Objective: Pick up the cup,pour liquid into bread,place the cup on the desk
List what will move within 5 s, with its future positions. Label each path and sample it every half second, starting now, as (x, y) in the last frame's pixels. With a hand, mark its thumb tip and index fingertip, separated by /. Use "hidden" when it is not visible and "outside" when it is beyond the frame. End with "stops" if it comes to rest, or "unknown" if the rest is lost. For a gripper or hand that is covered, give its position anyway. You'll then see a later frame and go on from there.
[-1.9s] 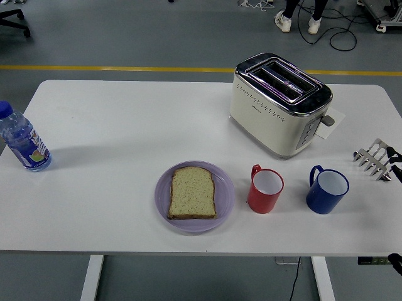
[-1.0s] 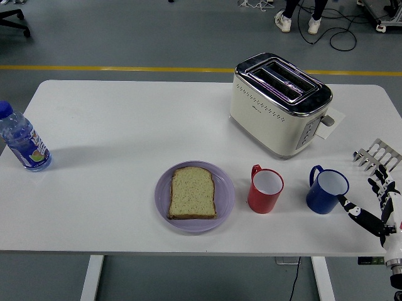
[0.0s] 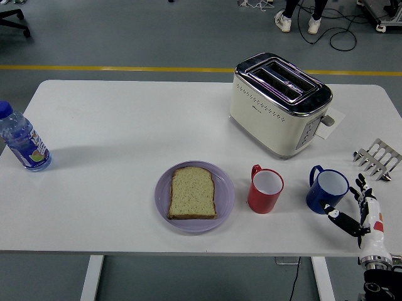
blue mug: (327, 191) (327, 191) (327, 191) (325, 189) (327, 188) (332, 187) (345, 180) (363, 153) (341, 136) (315, 124) (272, 115)
five-fingered robot hand: (321, 202)/(360, 175) (313, 192)/(353, 167) (307, 187)/(347, 165) (303, 186)/(342, 164) (308, 185)/(342, 166) (315, 185)/(341, 168) (327, 178)/(353, 161) (342, 152)/(374, 133) (320, 137)/(349, 113) (295, 134)/(315, 99) (255, 134)/(267, 93)

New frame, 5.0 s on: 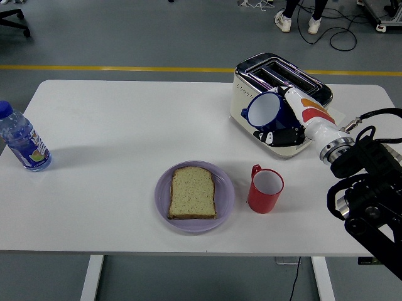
blue mug: (272, 115) (248, 119) (239, 122) (239, 118) (239, 118) (246, 113) (271, 93) (303, 98) (346, 97) (383, 103) (384, 132)
five-fingered robot hand: (255, 134)/(267, 93) (239, 139)/(238, 99) (236, 142)/(223, 104) (240, 137)/(219, 104) (241, 136)/(219, 104) (244, 132)/(228, 97) (254, 113)/(264, 73) (284, 100)/(311, 75) (327, 92)/(363, 77) (370, 96)/(396, 85) (369, 127)/(401, 115)

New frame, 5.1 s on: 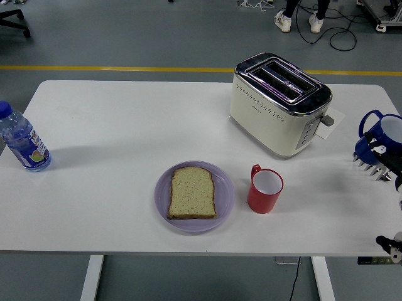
blue mug: (383, 139) (369, 167) (356, 180) (348, 189) (345, 188) (340, 188) (337, 189) stops
five-fingered robot hand: (367, 134)/(401, 122) (353, 162)/(384, 150) (339, 177)/(369, 164) (332, 186)/(359, 171) (328, 186)/(355, 170) (324, 186)/(349, 169) (321, 187)/(348, 168) (321, 188)/(354, 161) (321, 183)/(358, 150) (331, 154)/(375, 116) (366, 148)/(392, 111)

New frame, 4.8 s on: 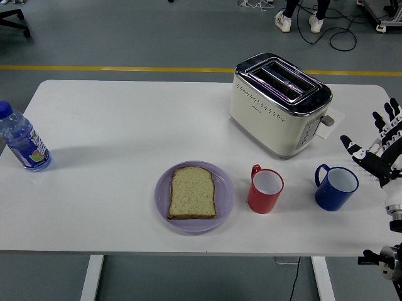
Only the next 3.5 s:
five-fingered robot hand: (343, 137)/(393, 100) (400, 164)/(391, 129) (391, 176)/(379, 143) (390, 178)/(378, 146) (390, 180)/(377, 149) (391, 183)/(380, 152) (392, 184)/(382, 153) (393, 183)/(383, 152)

